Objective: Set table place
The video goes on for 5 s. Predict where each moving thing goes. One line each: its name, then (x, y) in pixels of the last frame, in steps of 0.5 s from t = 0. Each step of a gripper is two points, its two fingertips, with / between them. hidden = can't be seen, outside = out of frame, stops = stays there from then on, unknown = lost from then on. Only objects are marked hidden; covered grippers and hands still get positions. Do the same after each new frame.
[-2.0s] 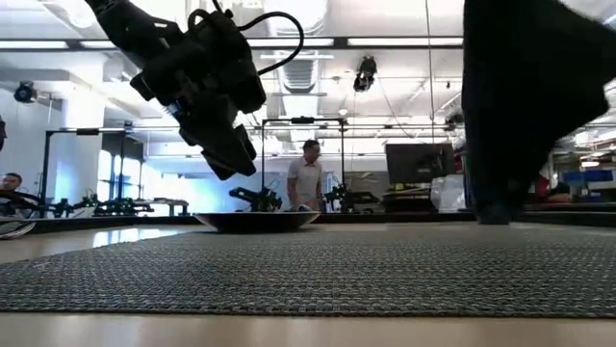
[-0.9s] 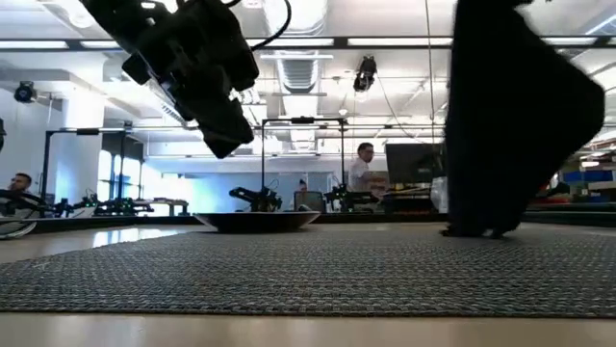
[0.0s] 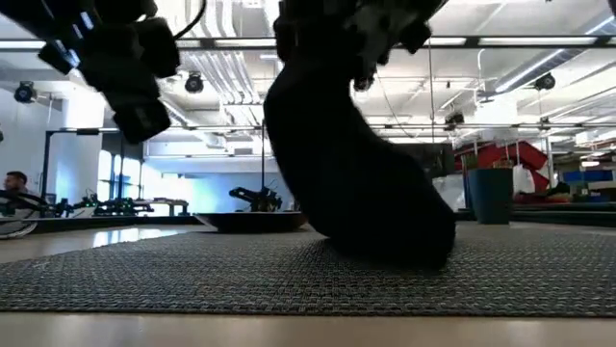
black cloth napkin: (351, 178) (274, 200) (230, 226) (204, 241) (204, 241) (204, 241) (200, 240) stops
left gripper: (154, 125)/(147, 129) (125, 104)/(117, 108) (130, 111)/(122, 115) (154, 133)/(144, 137) (199, 184)/(186, 187) (223, 225)/(208, 225) (233, 227)/(215, 227) (238, 227)/(218, 227) (233, 192)/(216, 194) (203, 150)/(191, 151) (187, 181)/(175, 180)
right gripper: (294, 64)/(297, 69) (226, 81)/(229, 87) (209, 36)/(208, 81) (249, 45)/(249, 99) (332, 118)/(338, 148) (343, 171)/(348, 189) (336, 190)/(341, 206) (330, 194)/(334, 205) (307, 171)/(310, 176) (298, 154)/(301, 159) (331, 196)/(341, 208)

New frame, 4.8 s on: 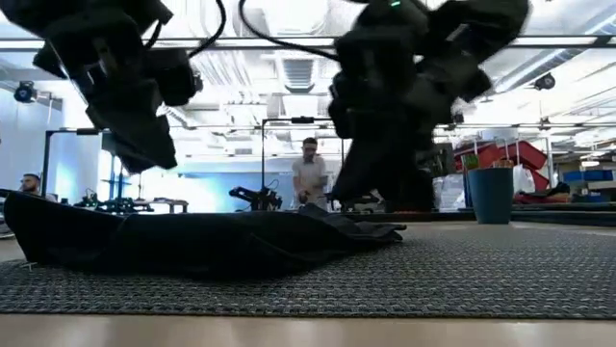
black cloth napkin: (197, 240) (197, 240) (197, 239) (197, 238) (204, 231) (210, 214) (243, 218) (240, 226) (236, 232) stops
left gripper: (173, 166)/(159, 164) (209, 204)/(200, 203) (207, 217)/(198, 215) (206, 229)/(196, 227) (197, 226)/(192, 222) (180, 141)/(173, 141) (192, 184)/(187, 183) (224, 205)/(219, 205) (242, 209)/(237, 209) (236, 183)/(229, 183) (218, 226)/(210, 223)
right gripper: (332, 196)/(337, 200) (328, 198)/(346, 220) (323, 199)/(334, 213) (319, 200)/(322, 205) (265, 137)/(269, 142) (258, 133)/(262, 137) (265, 142)/(271, 152) (270, 156)/(284, 182) (263, 140)/(283, 176) (287, 184)/(302, 200) (301, 200)/(315, 214)

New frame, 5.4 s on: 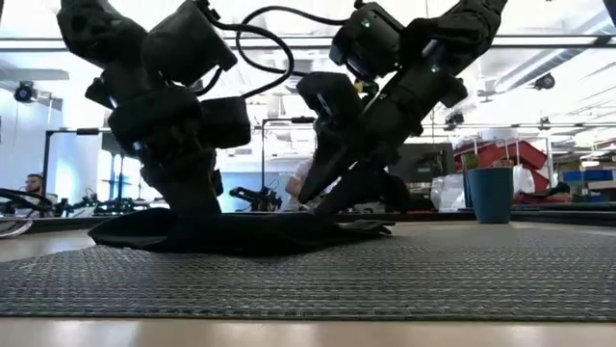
black cloth napkin: (237, 232) (227, 233) (210, 233) (210, 233) (210, 233) (212, 234) (215, 234) (219, 228) (227, 226) (236, 226) (241, 225)
grey woven placemat: (328, 273) (323, 275) (318, 276) (317, 276) (317, 277) (321, 282) (324, 286) stops
left gripper: (218, 233)/(210, 229) (234, 231)/(225, 228) (237, 231)/(228, 228) (238, 232)/(232, 228) (239, 234)/(245, 227) (252, 234)/(258, 227) (259, 227)/(264, 221) (247, 193)/(246, 190) (245, 185)/(242, 182) (250, 195)/(246, 191) (255, 197)/(251, 193)
right gripper: (300, 201)/(313, 215) (274, 210)/(293, 219) (260, 195)/(265, 200) (271, 203)/(284, 212) (275, 207)/(298, 220) (275, 206)/(287, 214) (272, 201)/(275, 205) (258, 179)/(262, 183) (254, 171)/(258, 174) (257, 172)/(261, 174) (257, 167)/(269, 173)

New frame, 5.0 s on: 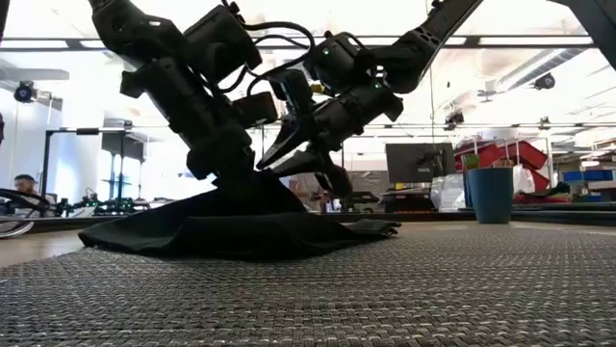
black cloth napkin: (241, 225) (241, 225) (241, 225) (240, 225) (236, 230) (236, 229) (236, 228) (245, 230) (251, 230) stops
grey woven placemat: (324, 286) (324, 286) (324, 286) (324, 286) (324, 286) (324, 286) (324, 286) (330, 287) (334, 287) stops
left gripper: (255, 197)/(251, 193) (256, 198)/(252, 194) (254, 198)/(251, 194) (255, 199)/(251, 195) (259, 205)/(254, 204) (214, 202)/(210, 202) (190, 217)/(184, 215) (196, 231)/(187, 228) (207, 237)/(197, 233) (219, 237)/(209, 234) (239, 225)/(229, 223)
right gripper: (257, 167)/(269, 173) (255, 164)/(273, 183) (258, 160)/(273, 178) (271, 157)/(286, 176) (271, 161)/(286, 181) (264, 154)/(277, 171) (265, 166)/(274, 176) (266, 172)/(273, 179) (286, 192)/(293, 198) (321, 224)/(327, 228) (344, 231)/(351, 234)

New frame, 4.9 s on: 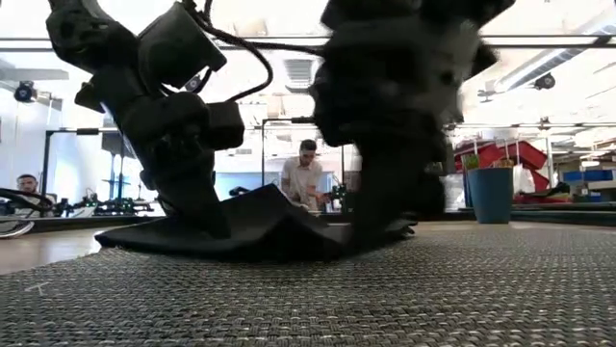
black cloth napkin: (255, 230) (255, 230) (255, 230) (255, 230) (255, 230) (256, 229) (266, 221) (295, 201) (331, 168) (375, 127) (452, 92)
left gripper: (228, 238)/(218, 235) (281, 173)/(275, 173) (275, 183)/(270, 184) (274, 186)/(267, 190) (273, 189)/(267, 194) (273, 192)/(268, 194) (282, 171)/(277, 173) (308, 123)/(303, 127) (334, 69)/(329, 73) outside outside
right gripper: (348, 249)/(354, 252) (328, 158)/(336, 164) (347, 179)/(357, 187) (352, 184)/(368, 195) (355, 187)/(375, 201) (358, 185)/(376, 196) (389, 161)/(401, 170) (463, 131)/(473, 141) (513, 110)/(522, 121) (537, 90)/(544, 99) (544, 75)/(552, 85)

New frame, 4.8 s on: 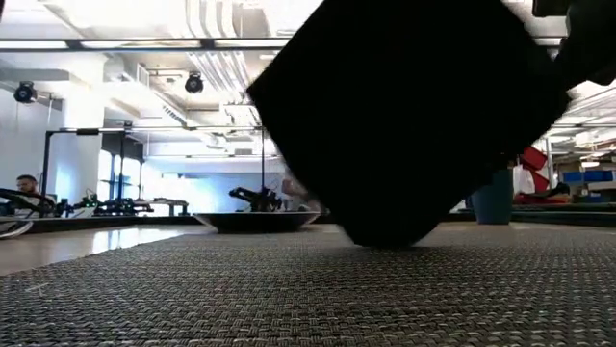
black cloth napkin: (404, 101) (408, 135) (365, 194) (368, 216) (372, 212) (379, 211) (395, 215) (417, 219) (431, 212) (431, 232) (431, 232)
left gripper: outside outside (375, 101)/(369, 103) (368, 152)/(362, 155) (379, 148)/(373, 152) (400, 153)/(395, 157) (428, 161)/(423, 165) (461, 162)/(456, 166) (487, 145)/(483, 149) (494, 136)/(478, 161) (449, 189)/(435, 204)
right gripper: (547, 77)/(554, 87) (533, 77)/(540, 87) (519, 86)/(526, 97) (513, 103)/(523, 113) (514, 111)/(525, 121) (514, 111)/(525, 121) (515, 112)/(526, 123) stops

